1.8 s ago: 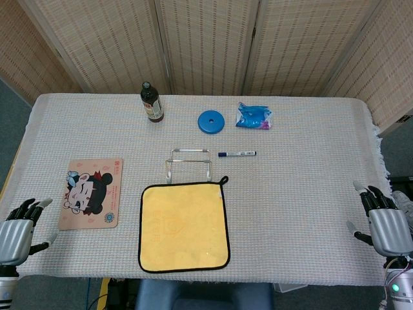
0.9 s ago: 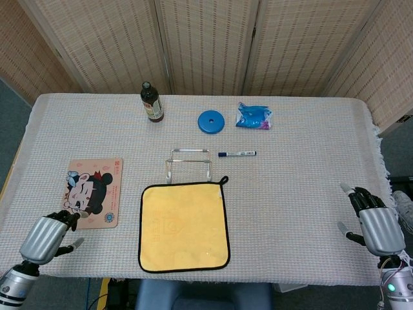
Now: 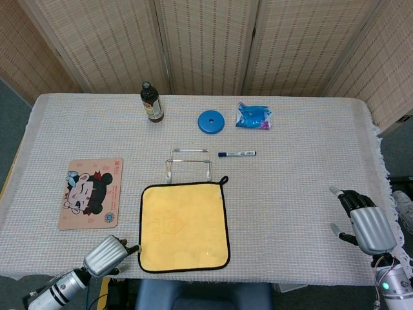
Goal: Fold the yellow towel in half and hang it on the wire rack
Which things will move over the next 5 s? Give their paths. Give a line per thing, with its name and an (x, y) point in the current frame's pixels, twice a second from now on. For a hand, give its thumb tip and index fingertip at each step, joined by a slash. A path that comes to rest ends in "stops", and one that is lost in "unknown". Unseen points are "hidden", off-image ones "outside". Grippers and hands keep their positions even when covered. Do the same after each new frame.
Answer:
yellow towel with dark backing: (184, 227) (184, 227) (184, 227) (184, 227) (184, 227) (184, 227) (184, 227) (184, 227) (184, 227) (183, 233) (183, 240)
left robot hand: (127, 268)/(140, 249) (137, 270)/(150, 253) (142, 266)/(152, 252) (146, 263)/(153, 254) (146, 263)/(153, 254) (146, 263)/(153, 254) (146, 263)/(152, 255) (146, 263)/(151, 255) (144, 263)/(149, 255) (142, 267)/(147, 259) (139, 273)/(145, 265)
right robot hand: (331, 224)/(330, 187) (334, 225)/(334, 189) (336, 225)/(336, 189) (325, 229)/(322, 196) (271, 250)/(261, 226) (235, 263)/(220, 247) (226, 263)/(213, 251) (221, 261)/(211, 252) (218, 259)/(210, 252) (218, 262)/(212, 256) (221, 266)/(215, 259)

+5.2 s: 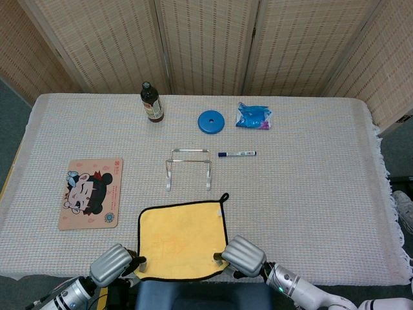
yellow towel with dark backing: (183, 242) (181, 231) (181, 228) (182, 226) stops
left robot hand: (137, 274)/(143, 266) (141, 252)/(144, 238) (140, 238)/(141, 223) (140, 234)/(144, 211) (137, 234)/(144, 202) (133, 235)/(139, 202) (130, 236)/(136, 202) (129, 235)/(134, 201) (127, 234)/(134, 201) (125, 234)/(132, 201) (125, 234)/(130, 201)
right robot hand: (223, 267)/(216, 258) (219, 248)/(213, 238) (216, 233)/(210, 223) (215, 225)/(208, 214) (212, 219)/(205, 207) (210, 212)/(203, 201) (209, 207)/(198, 190) (210, 209)/(200, 194) (217, 214)/(211, 206) (216, 214)/(210, 208) (212, 214)/(206, 209)

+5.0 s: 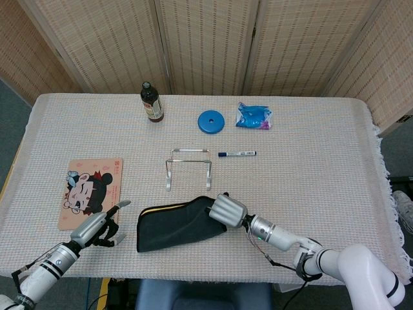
yellow towel with dark backing: (181, 224) (180, 223) (181, 220) (194, 201) (203, 184) (192, 169) (187, 161) (186, 160) (184, 162) (185, 170) (186, 172)
left robot hand: (125, 234)/(130, 201) (123, 234)/(128, 201) (121, 235)/(127, 201) (121, 238)/(127, 204) (121, 241)/(127, 205) (115, 241)/(121, 206) (111, 241)/(116, 206) (108, 240)/(113, 206) (107, 239)/(111, 205) (107, 235)/(110, 201) (105, 231)/(108, 196)
right robot hand: (212, 214)/(206, 209) (208, 215)/(202, 209) (202, 209)/(196, 202) (199, 189)/(192, 183) (203, 170)/(197, 163) (194, 149)/(187, 141) (190, 129)/(185, 121) (188, 126)/(182, 117) (186, 126)/(177, 107) (192, 126)/(178, 96) (201, 124)/(187, 94)

